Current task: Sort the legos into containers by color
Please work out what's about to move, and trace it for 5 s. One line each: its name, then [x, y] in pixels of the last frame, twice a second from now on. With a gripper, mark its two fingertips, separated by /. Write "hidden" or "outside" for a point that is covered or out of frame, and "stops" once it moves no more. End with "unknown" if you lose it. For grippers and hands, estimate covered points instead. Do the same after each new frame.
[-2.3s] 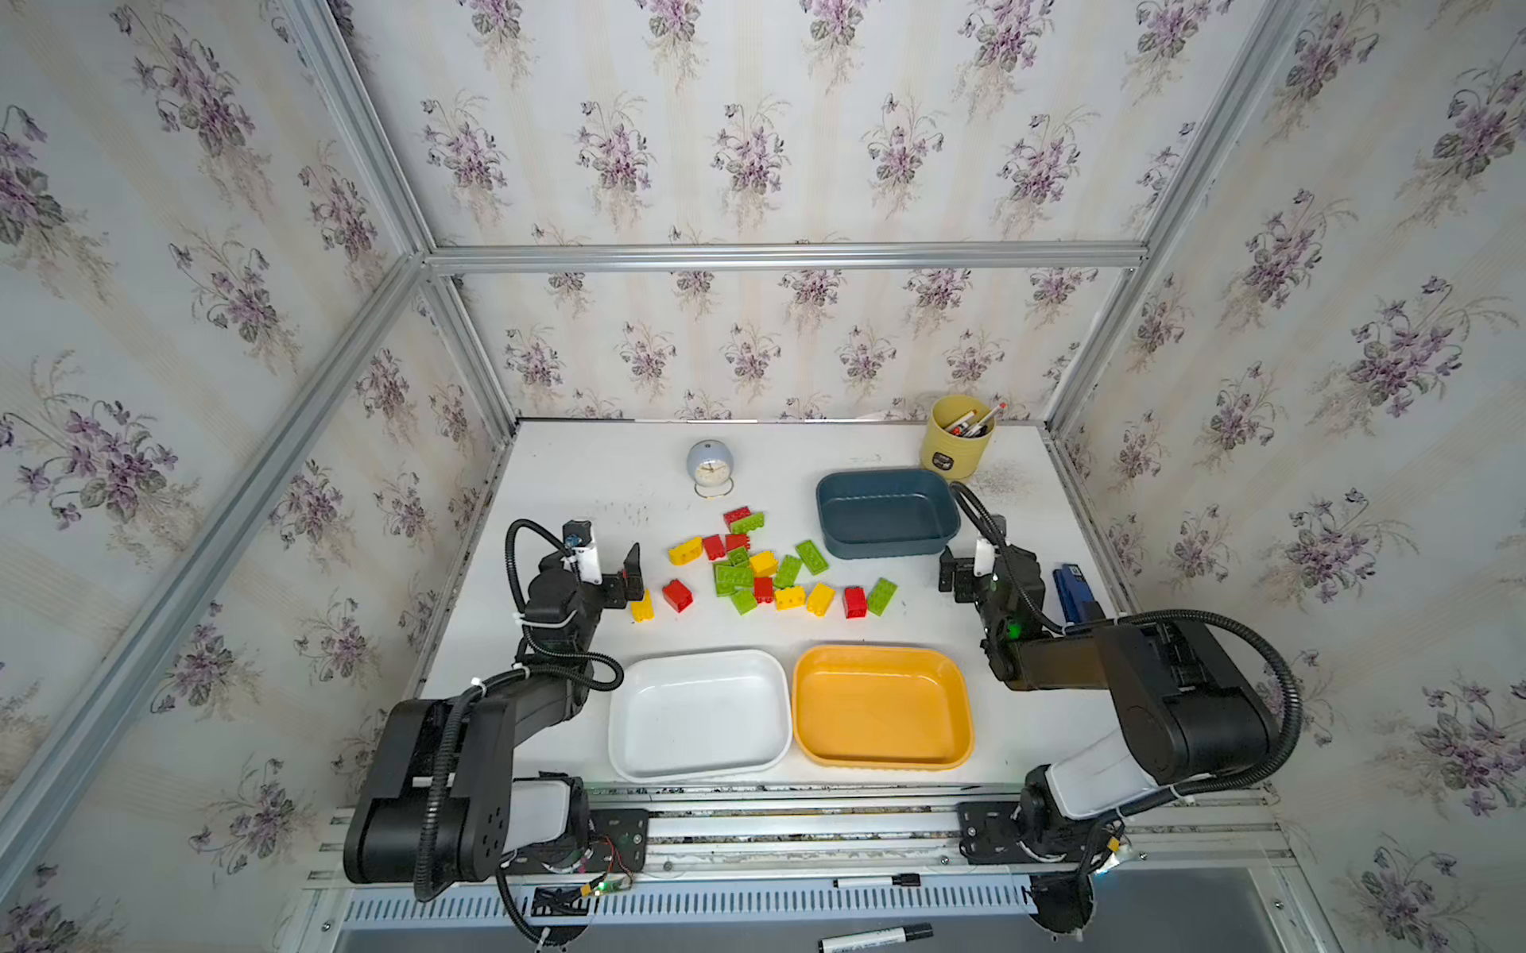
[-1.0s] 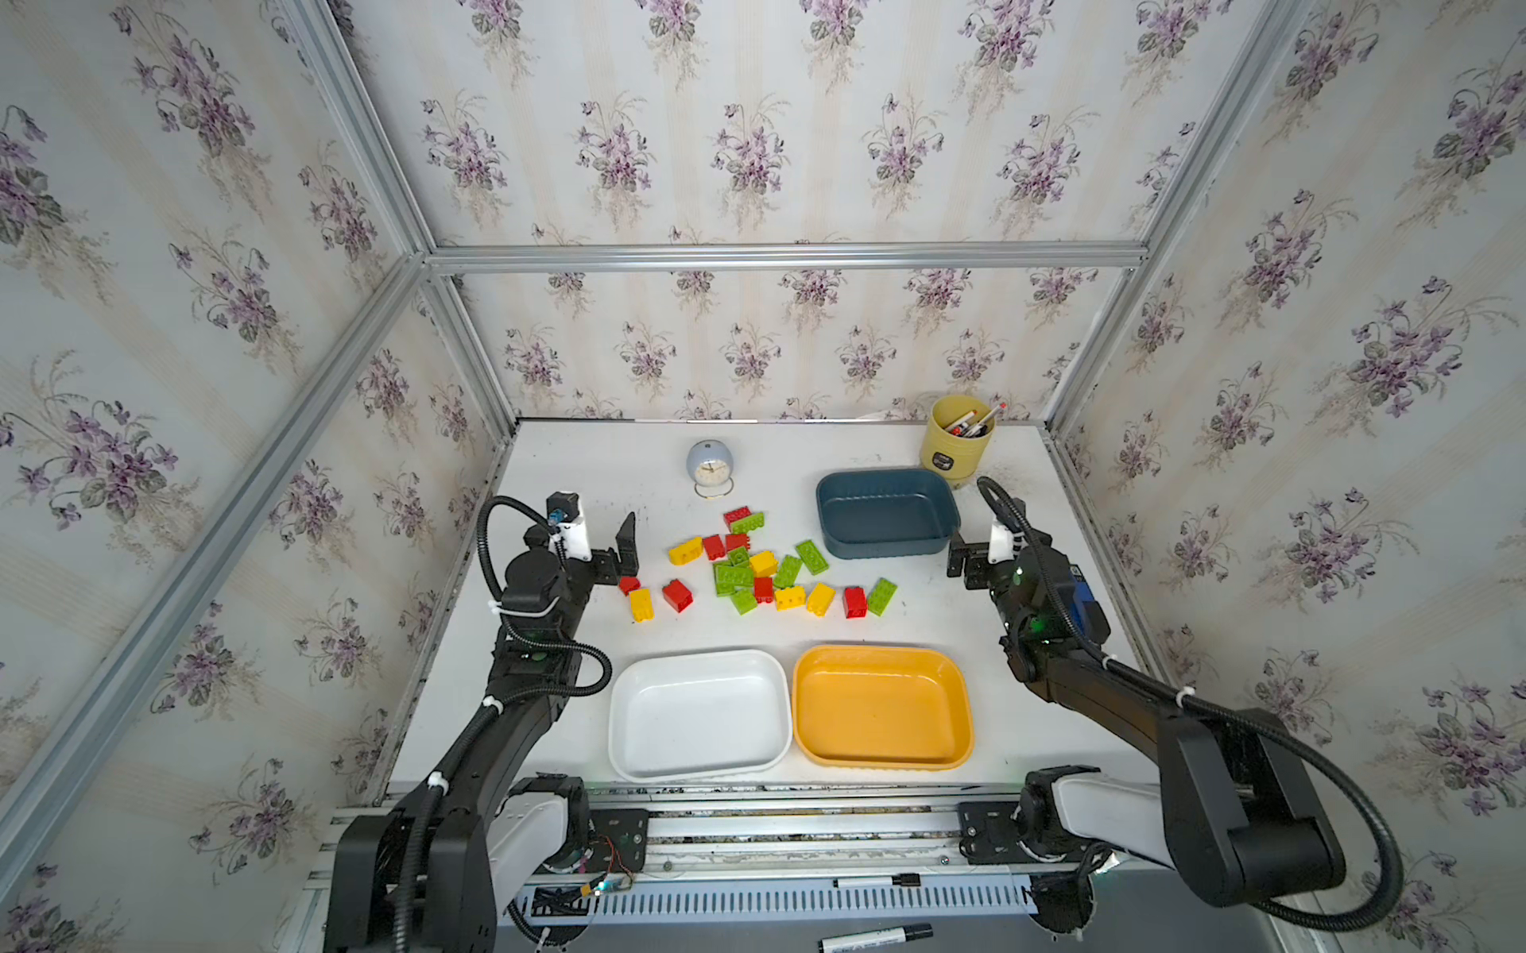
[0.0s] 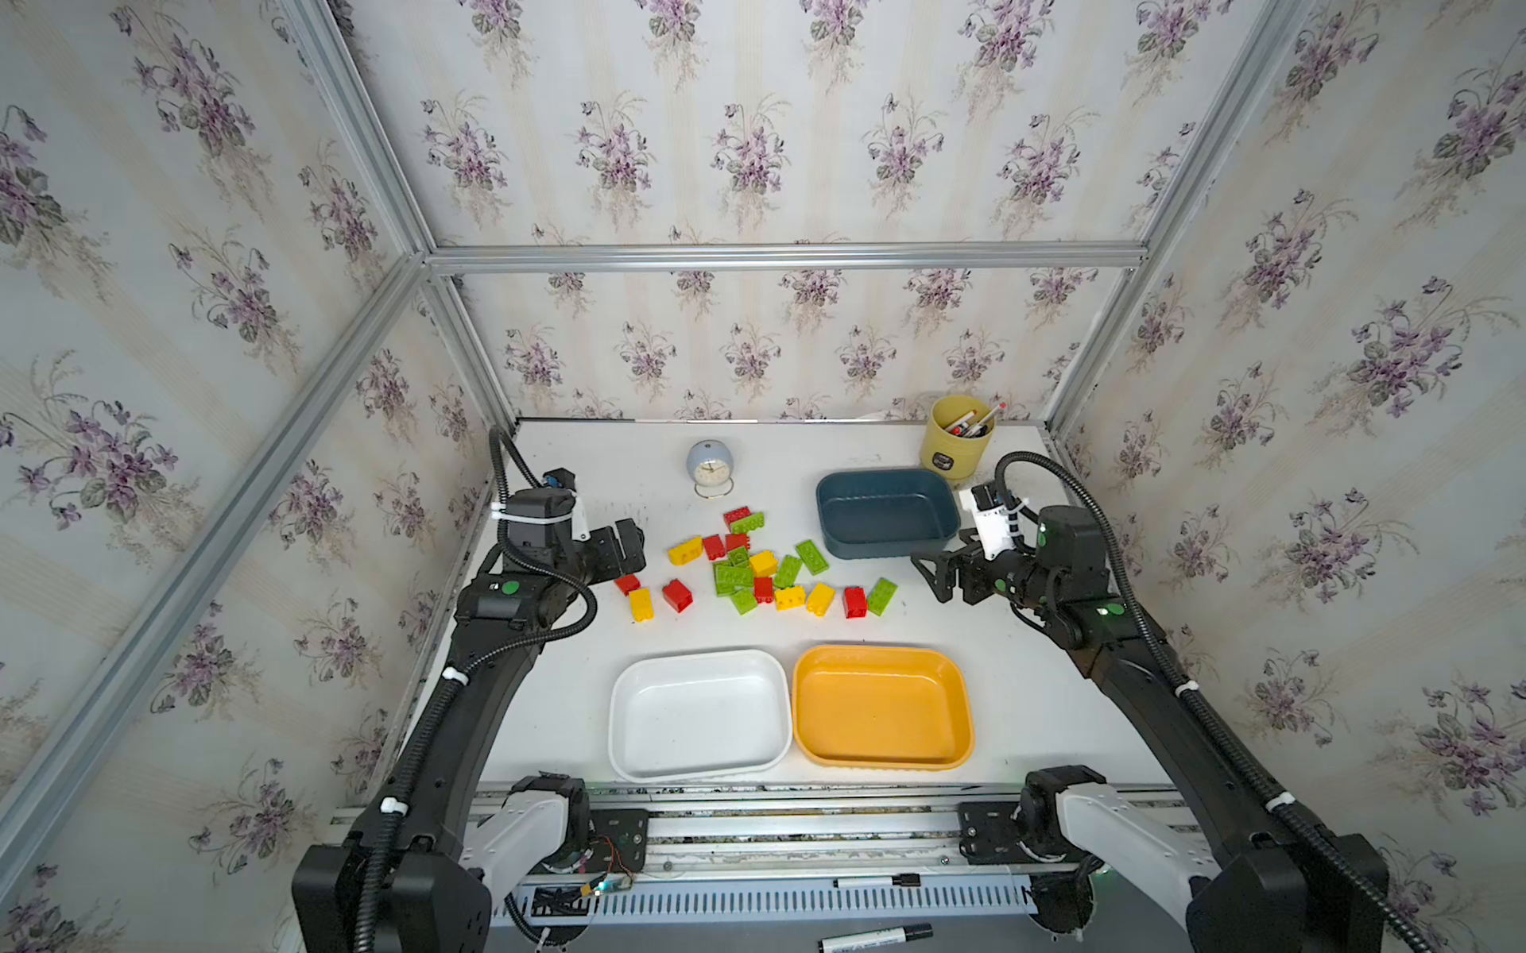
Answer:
robot's left gripper: [581, 552]/[641, 536] [582, 585]/[636, 552] [594, 588]/[637, 554] [610, 591]/[643, 565] [615, 592]/[644, 569] [613, 588]/[640, 566] [614, 599]/[637, 577] [619, 592]/[632, 580] [599, 581]/[616, 568] [605, 627]/[624, 613] [649, 713]/[671, 702]
robot's right gripper: [912, 556]/[959, 535] [889, 581]/[923, 559] [863, 602]/[893, 576] [863, 603]/[895, 578] [864, 607]/[896, 582] [867, 599]/[901, 575] [866, 570]/[903, 548] [868, 577]/[903, 556] [864, 591]/[896, 570] [857, 607]/[886, 585] [858, 614]/[886, 590]

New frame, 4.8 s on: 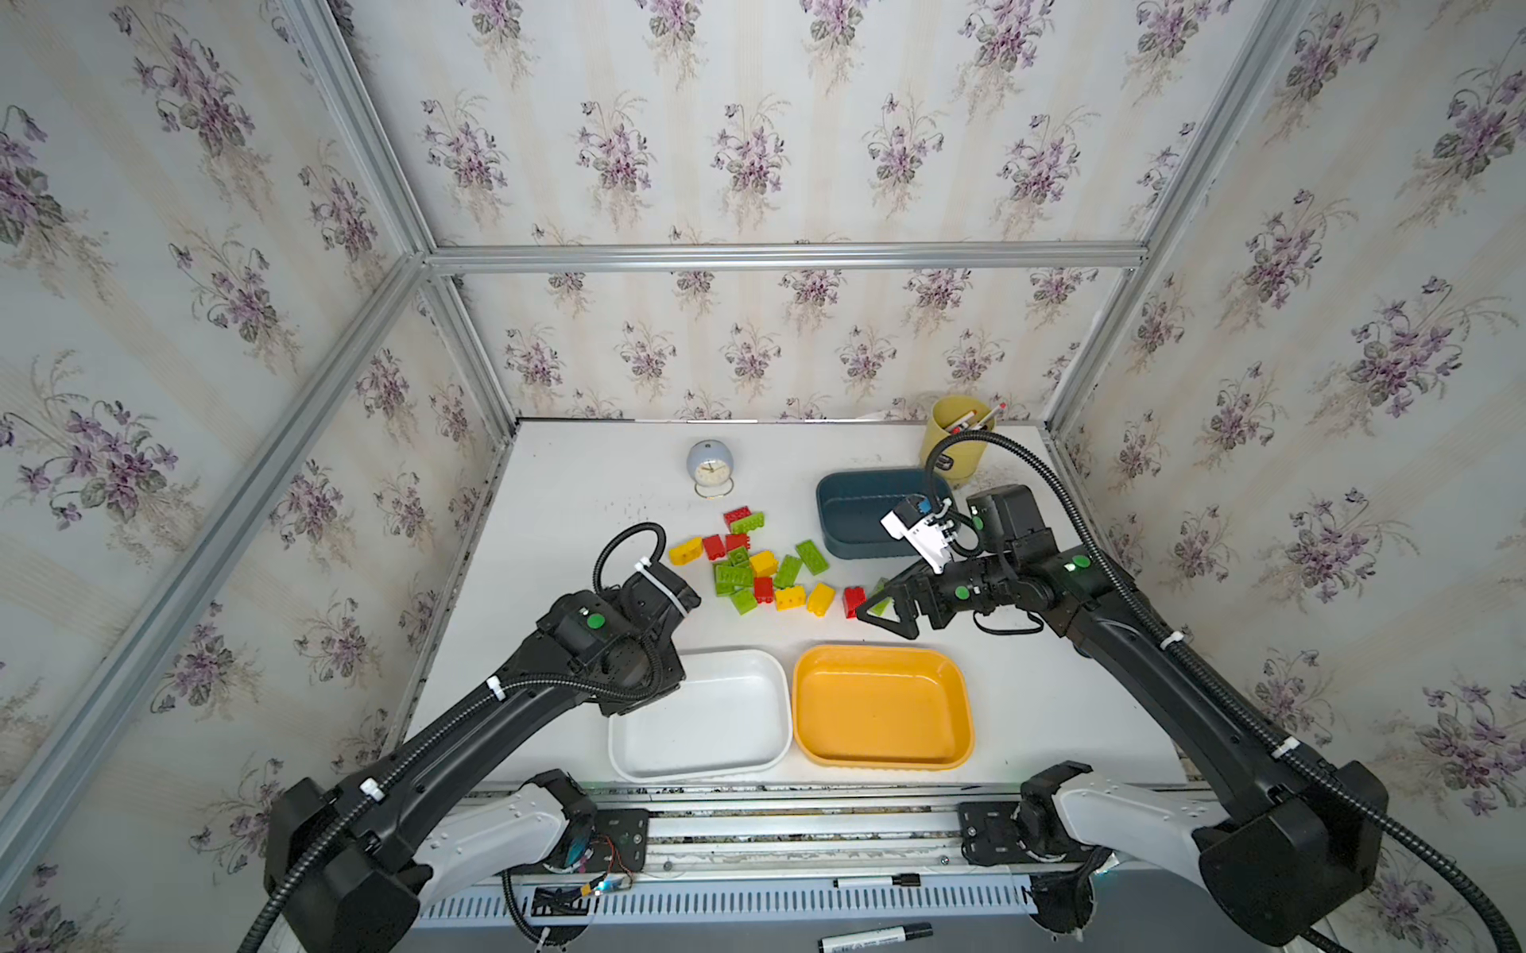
yellow lego brick: hidden [641, 605] hidden hidden hidden hidden hidden hidden hidden hidden [856, 684]
robot's left gripper: [643, 694]/[666, 683] [644, 728]/[686, 706] [638, 649]/[688, 627] [620, 620]/[668, 606] [623, 623]/[658, 614] [633, 610]/[653, 605] [639, 584]/[659, 579] [695, 569]/[717, 565] [796, 642]/[819, 641] [808, 686]/[843, 690] [761, 624]/[813, 626]
robot's right gripper: [857, 612]/[885, 589] [857, 616]/[886, 592] [857, 616]/[886, 592] [856, 618]/[884, 594] [859, 622]/[889, 598] [857, 622]/[888, 599] [857, 622]/[887, 599] [863, 614]/[893, 589] [886, 619]/[920, 596] [891, 635]/[927, 614] [888, 633]/[922, 614]

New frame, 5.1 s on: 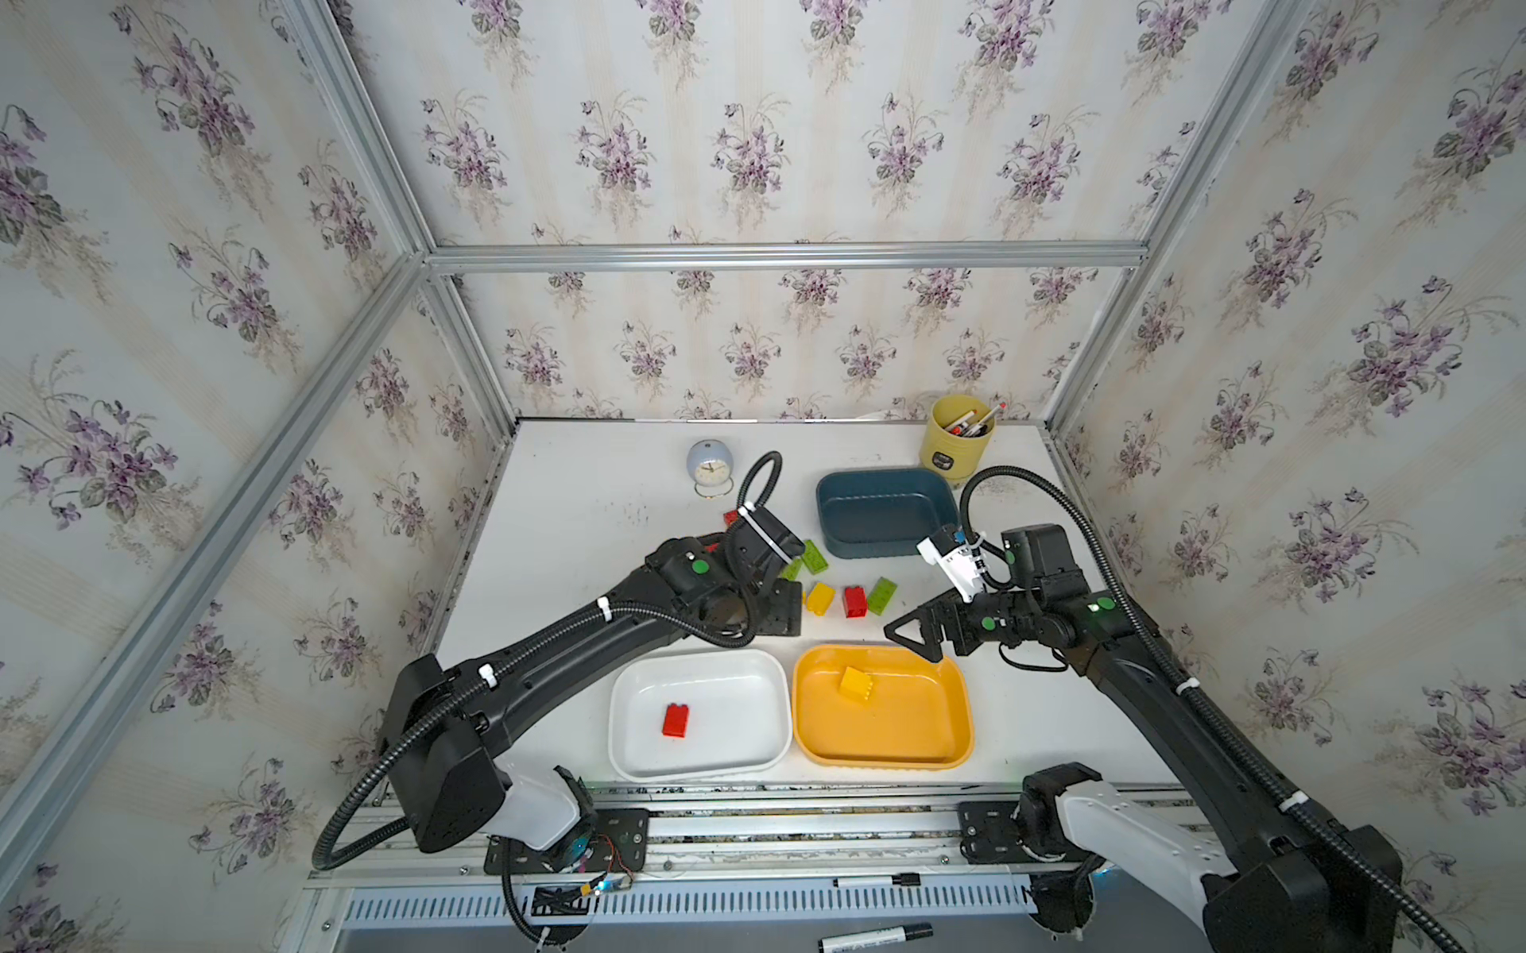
red lego brick: hidden [677, 593] [677, 593] hidden hidden hidden hidden hidden [658, 691] stops
robot's left gripper: [742, 615]/[794, 616] [661, 597]/[708, 580] [665, 612]/[699, 588] [673, 605]/[688, 595] [676, 609]/[696, 601] [647, 703]/[669, 696] [645, 705]/[687, 694] [654, 606]/[705, 602] [674, 546]/[712, 568] [672, 534]/[701, 555] [681, 539]/[698, 551]
robot's right gripper: [886, 631]/[919, 612] [860, 633]/[886, 614] [840, 644]/[866, 622] [839, 642]/[865, 619] [838, 643]/[864, 620] [835, 643]/[861, 621] [836, 644]/[862, 621] [836, 642]/[862, 619] [838, 643]/[865, 618] [844, 634]/[874, 610] [850, 610]/[886, 587]

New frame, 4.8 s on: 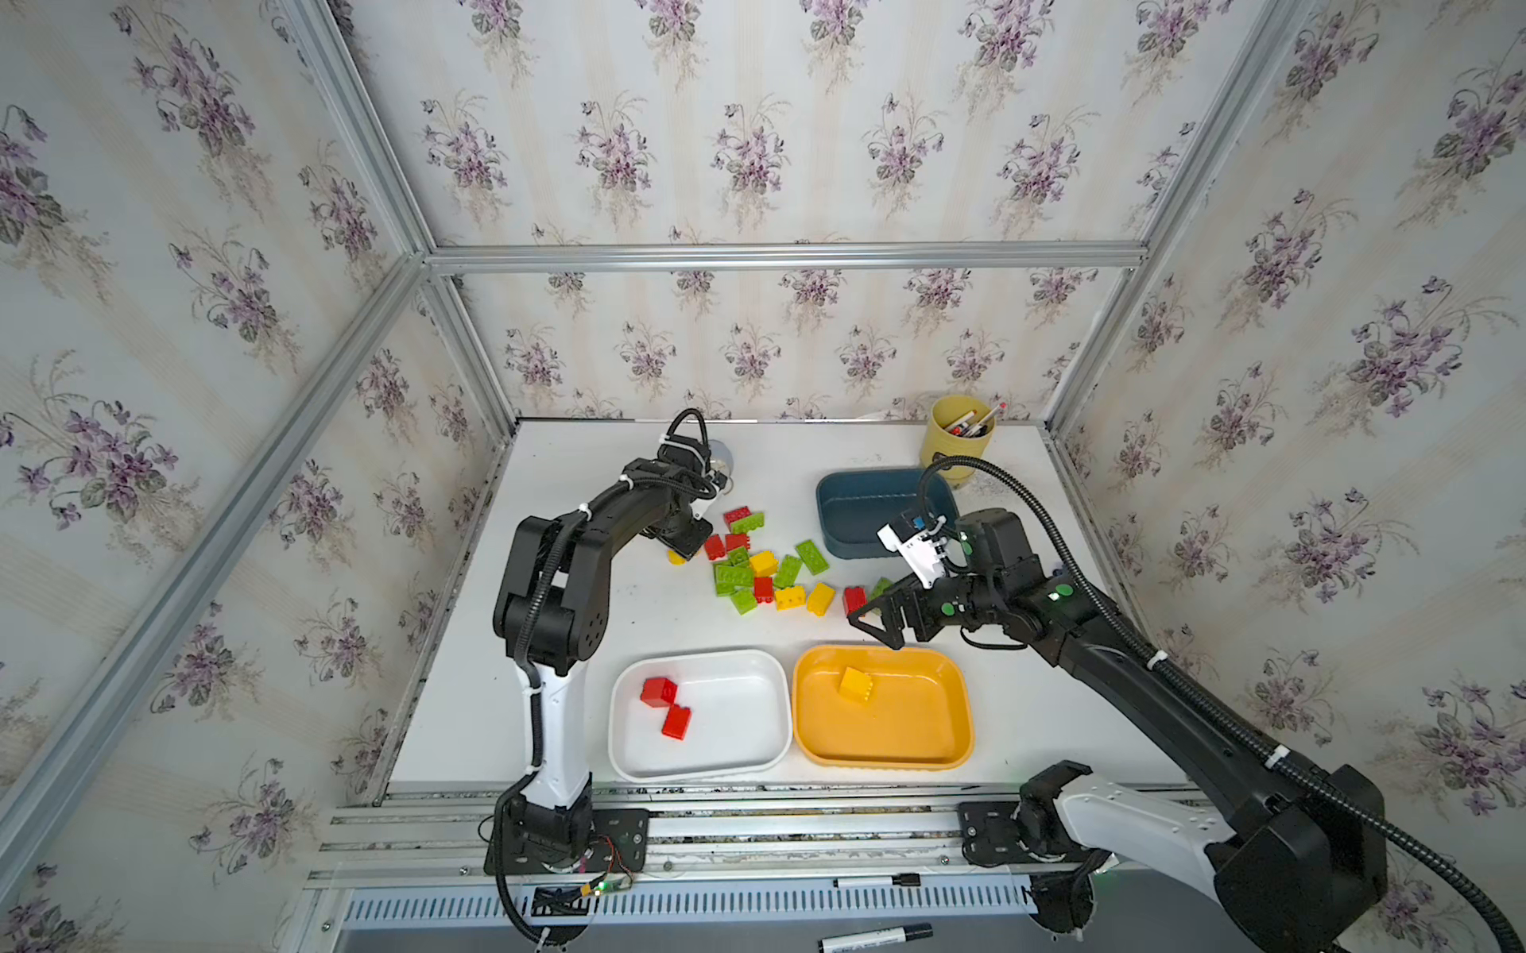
long yellow lego brick: [684, 550] [682, 552] [682, 553] [682, 553] [690, 537] [739, 567] [799, 634] hidden [813, 720] stops
robot's left gripper: [675, 537]/[695, 551] [680, 544]/[698, 556] [677, 548]/[694, 558] [679, 554]/[687, 558] [674, 517]/[684, 522] [732, 557]/[744, 564] [821, 664]/[834, 671] [818, 686]/[845, 699] [763, 613]/[813, 622] [689, 575]/[735, 550] [696, 552]/[735, 529]
robot's right gripper: [849, 618]/[884, 594] [850, 602]/[886, 579] [849, 595]/[887, 572] [849, 590]/[887, 566] [848, 591]/[886, 567] [857, 611]/[893, 588] [879, 636]/[915, 615] [884, 640]/[921, 620] [876, 636]/[910, 617] stops

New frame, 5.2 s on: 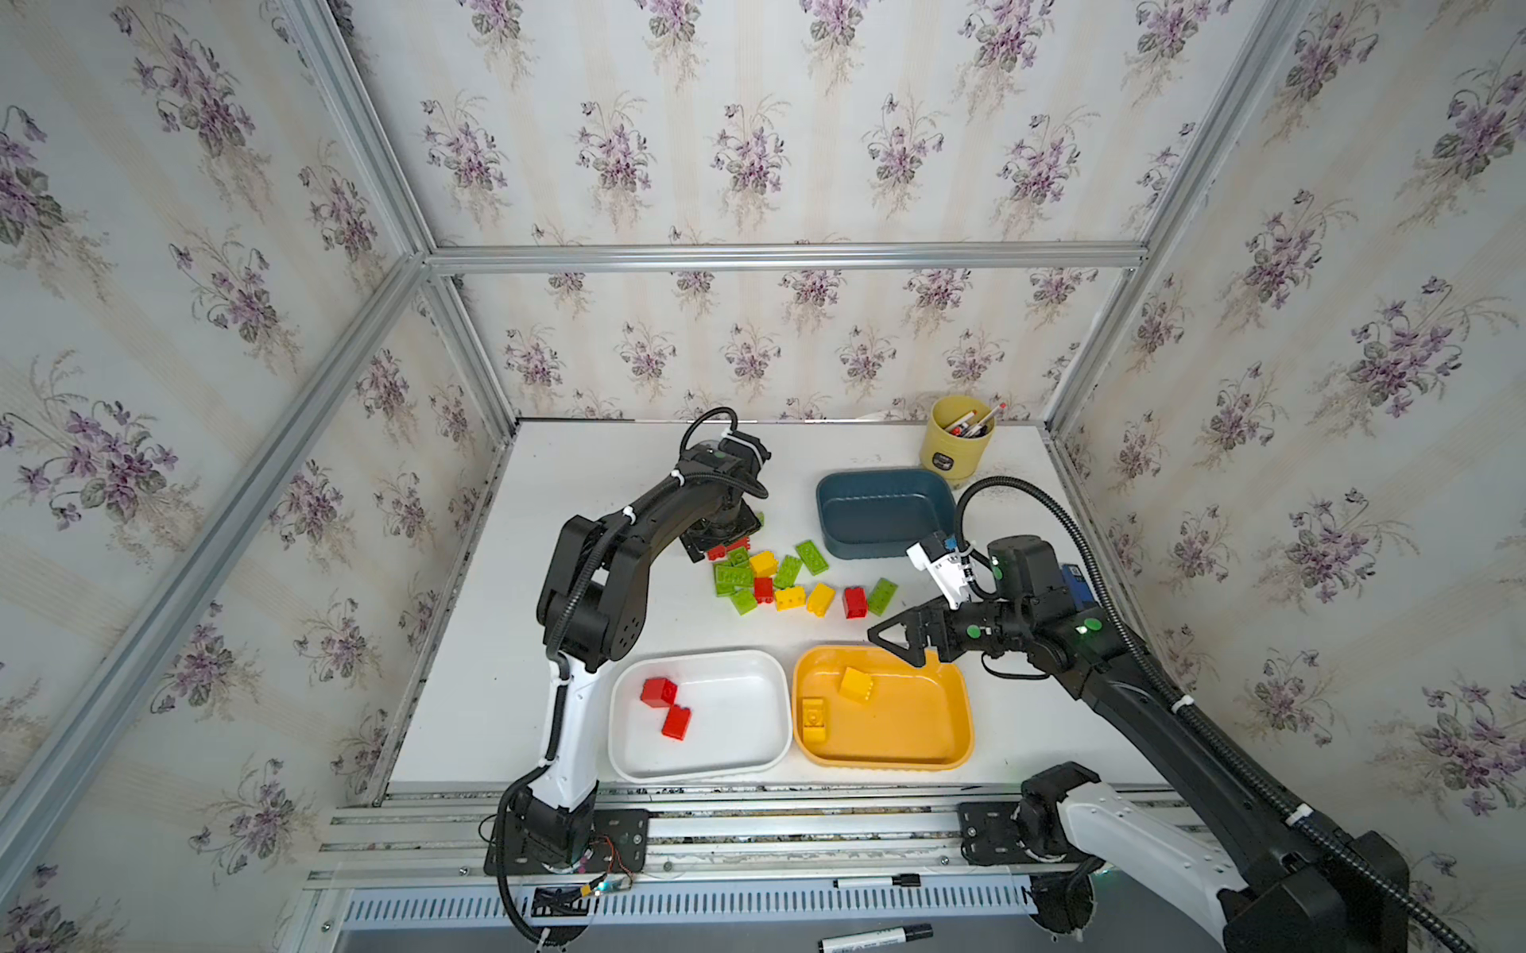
red lego brick: [713, 546] [713, 546] [712, 544] [711, 538] hidden hidden hidden [703, 700] stops
robot's left gripper: [698, 554]/[736, 534] [696, 550]/[725, 538] [700, 557]/[726, 547] [702, 549]/[718, 544] [692, 592]/[712, 589] [690, 681]/[712, 677] [671, 695]/[711, 685] [689, 609]/[742, 602] [713, 546]/[756, 567] [718, 555]/[741, 589] [721, 561]/[737, 591]

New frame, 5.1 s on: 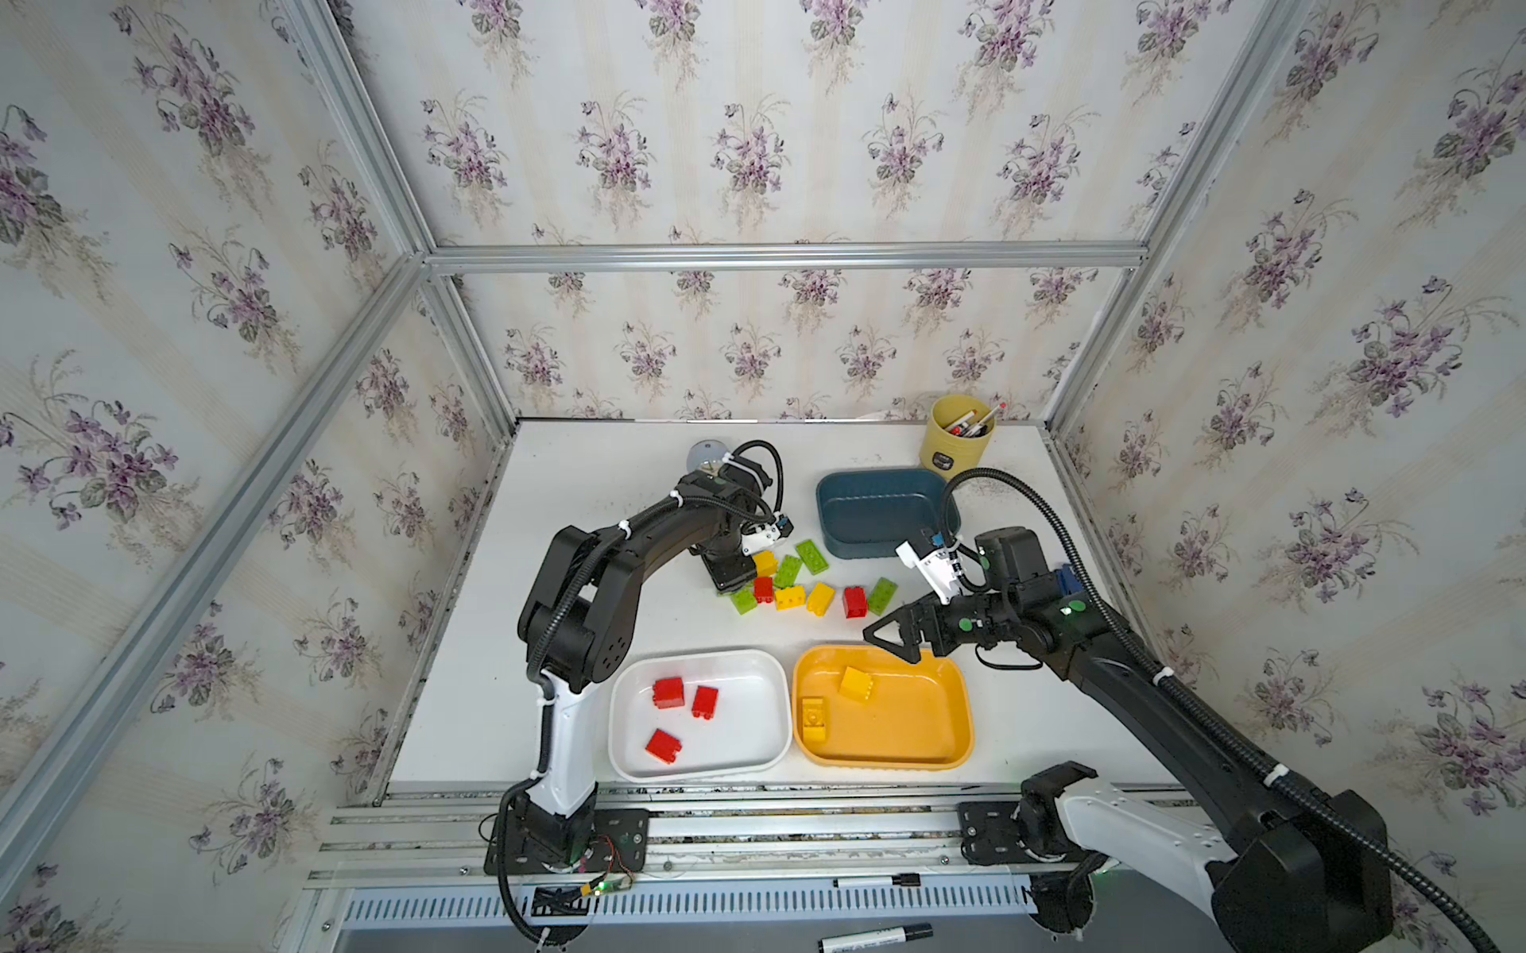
robot's left gripper: [722, 562]/[736, 590] [727, 568]/[735, 585] [728, 560]/[736, 575] [757, 522]/[770, 534] [826, 508]/[842, 513] [839, 501]/[870, 504] [775, 516]/[820, 519] [719, 576]/[756, 568] [715, 586]/[743, 578] [717, 586]/[733, 582] [757, 510]/[776, 507]
robot's right gripper: [865, 634]/[896, 618] [864, 632]/[896, 615] [864, 630]/[895, 613] [868, 618]/[901, 602] [886, 598]/[925, 584] stops

